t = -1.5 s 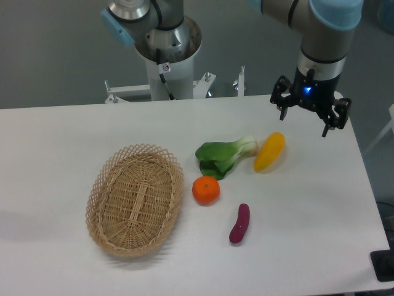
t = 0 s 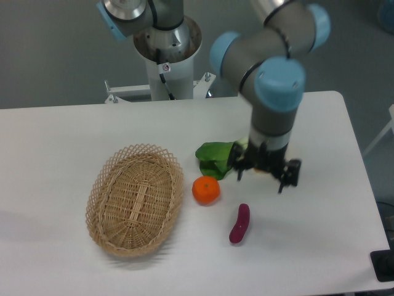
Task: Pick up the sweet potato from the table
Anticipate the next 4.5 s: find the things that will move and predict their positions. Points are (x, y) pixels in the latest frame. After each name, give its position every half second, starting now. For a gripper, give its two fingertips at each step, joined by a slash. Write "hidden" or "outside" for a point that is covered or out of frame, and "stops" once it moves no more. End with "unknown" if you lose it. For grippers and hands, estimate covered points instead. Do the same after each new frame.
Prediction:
purple sweet potato: (240, 223) (240, 223) (240, 223) (240, 223) (240, 223) (240, 225) (234, 224) (232, 215) (235, 210) (239, 207)
gripper: (281, 188)/(243, 177) (253, 221)/(220, 209) (254, 229)/(222, 217) (257, 229)/(226, 218) (249, 227)/(235, 222) (250, 227)/(237, 223) (245, 227)/(230, 222) (243, 218)/(226, 213) (249, 212)/(231, 207) (251, 211)/(233, 207)

